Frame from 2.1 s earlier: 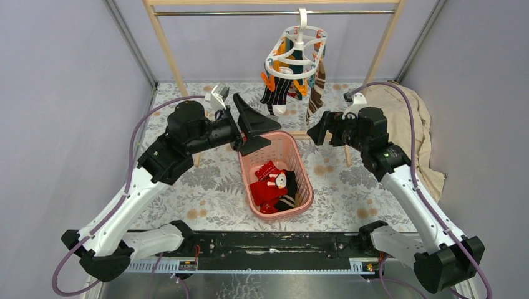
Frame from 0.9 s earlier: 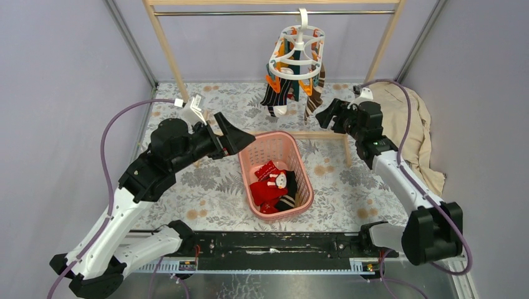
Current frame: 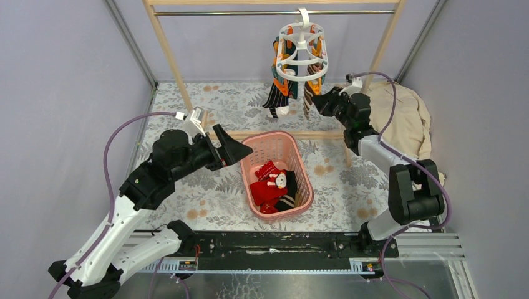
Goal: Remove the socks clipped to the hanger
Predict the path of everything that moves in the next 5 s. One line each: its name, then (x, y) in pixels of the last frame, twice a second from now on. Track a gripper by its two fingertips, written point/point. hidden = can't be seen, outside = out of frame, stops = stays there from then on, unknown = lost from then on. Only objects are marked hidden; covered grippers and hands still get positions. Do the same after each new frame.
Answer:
brown striped sock: (311, 92) (321, 100) (325, 110) (326, 115) (325, 119) (319, 124) (313, 129) (309, 133) stops
black pinstriped sock: (279, 95) (283, 98) (283, 101) (277, 93) (273, 86) (274, 84) (276, 82) stops
dark teal sock: (284, 64) (274, 64) (273, 66) (299, 66) (313, 84) (318, 86) (322, 88) stops
mustard yellow sock: (279, 56) (278, 64) (278, 66) (286, 57) (296, 68) (297, 70) stops
robot's left gripper: (237, 155)/(252, 150) (234, 160)/(249, 155) (229, 164)/(242, 161) (228, 168)/(240, 165) (227, 176)/(237, 174) (230, 182)/(239, 180) (232, 181)/(242, 181) (238, 175)/(244, 177) (255, 171)/(258, 173) (291, 187)/(296, 192) (294, 177)/(301, 183)
robot's right gripper: (313, 97)/(313, 97) (326, 95)/(326, 95) (329, 110)/(329, 110) (331, 116)/(331, 116) (332, 120)/(332, 120) (325, 126)/(325, 126) (320, 125)/(320, 125) (316, 127)/(316, 127) (314, 129)/(314, 129) (312, 135)/(312, 135) (314, 136)/(314, 136)

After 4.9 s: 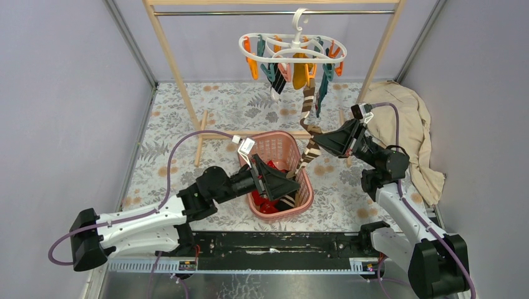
brown striped sock: (309, 135) (310, 135) (311, 133) (311, 135) (305, 132) (296, 127) (292, 125) (294, 125) (298, 125) stops
robot's left gripper: (294, 178)/(301, 184) (293, 173)/(304, 179) (298, 167)/(310, 174) (306, 171)/(308, 171) (305, 169)/(305, 169) (298, 169)/(298, 169) (295, 165)/(295, 165) (298, 166)/(298, 166) (301, 176)/(301, 176) (300, 177)/(300, 177) (284, 170)/(298, 178)
robot's right gripper: (314, 136)/(314, 136) (315, 137)/(314, 137) (315, 136)/(315, 136) (315, 137)/(315, 137) (312, 141)/(312, 141) (321, 133)/(327, 132) (325, 121)/(333, 121) (311, 126)/(318, 127) (292, 132)/(305, 130) (293, 134)/(300, 133) (297, 135)/(297, 135)

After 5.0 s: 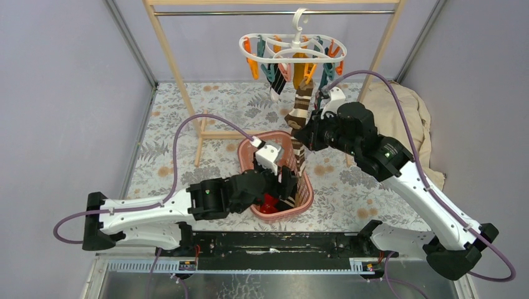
brown striped sock: (298, 129) (292, 128) (289, 126) (288, 126) (289, 124) (288, 125) (290, 127) (293, 131) (293, 130) (293, 130) (300, 131)
robot's left gripper: (282, 169)/(298, 177) (275, 164)/(293, 175) (279, 157)/(295, 171) (288, 157)/(291, 160) (291, 153)/(291, 153) (288, 154)/(288, 154) (297, 159)/(297, 159) (294, 147)/(294, 147) (290, 143)/(290, 143) (291, 149)/(291, 149) (309, 151)/(309, 151)
robot's right gripper: (296, 134)/(296, 134) (287, 136)/(287, 136) (281, 139)/(282, 139) (281, 141)/(281, 141) (283, 140)/(288, 138) (304, 128)/(317, 125) (307, 124)/(319, 121) (320, 147)/(331, 142) (303, 147)/(315, 142) (297, 134)/(313, 130) (296, 117)/(312, 114)

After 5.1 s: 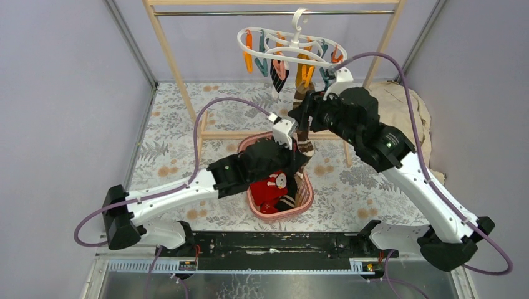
robot's left gripper: (308, 157)/(308, 157) (295, 158)/(295, 158) (294, 157)/(294, 157) (271, 145)/(284, 150) (274, 134)/(293, 143) (287, 96)/(309, 104) (291, 75)/(312, 81) (294, 69)/(312, 74) (297, 67)/(311, 71) stops
robot's right gripper: (289, 113)/(306, 110) (289, 122)/(306, 119) (291, 128)/(292, 128) (300, 129)/(300, 129) (294, 129)/(295, 129) (296, 131)/(296, 130) stops

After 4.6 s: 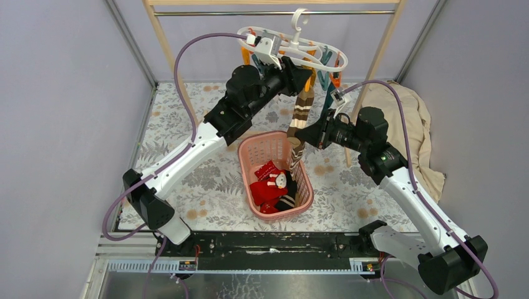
brown striped sock: (299, 126) (299, 127) (297, 144) (294, 171) (290, 182) (289, 188) (284, 191) stops
black pinstriped sock: hidden hidden hidden hidden (277, 79) (277, 82) (275, 85) (274, 87) (274, 89) (276, 91) (277, 93)
dark teal sock: (327, 91) (326, 91) (326, 93) (326, 91) (323, 88) (323, 86) (316, 83) (314, 79) (307, 75) (303, 70) (300, 68)
mustard yellow sock: (308, 73) (308, 72) (307, 73) (306, 74) (302, 73) (300, 70) (298, 70) (295, 69) (292, 63) (289, 59) (286, 56)
robot's left gripper: (300, 65)/(308, 67) (302, 66)/(307, 67) (304, 65)/(306, 66) (294, 78)/(309, 81) (284, 90)/(300, 95) (264, 108)/(280, 115) (242, 132)/(260, 139) (234, 145)/(250, 150) (230, 152)/(247, 156) (237, 160)/(253, 164) (245, 164)/(259, 168)
robot's right gripper: (296, 133)/(297, 133) (296, 133)/(297, 133) (295, 141)/(295, 140) (287, 164)/(287, 164) (281, 178)/(282, 178) (282, 187)/(284, 186) (280, 181)/(293, 173) (292, 178)/(310, 170) (296, 179)/(315, 172) (294, 173)/(314, 166) (289, 165)/(311, 158)

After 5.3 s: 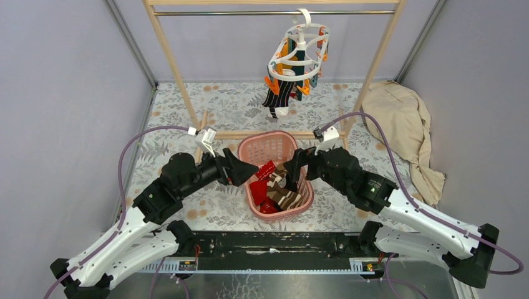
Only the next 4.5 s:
dark teal sock: (298, 68) (301, 68) (303, 70) (304, 71) (306, 74) hidden hidden hidden (315, 79) (316, 81)
mustard yellow sock: (284, 56) (288, 56) (290, 60) (291, 60) (292, 62) (293, 64) (294, 66) (295, 68) stops
robot's left gripper: (245, 165)/(260, 169) (242, 163)/(258, 166) (246, 163)/(263, 163) stops
robot's right gripper: (285, 163)/(307, 155) (289, 165)/(311, 157) (300, 179)/(320, 173) (313, 184)/(333, 180) (303, 156)/(323, 151) (290, 93)/(312, 85) (272, 85)/(280, 83) (270, 97)/(280, 94) (267, 83)/(278, 80) (256, 78)/(268, 75)

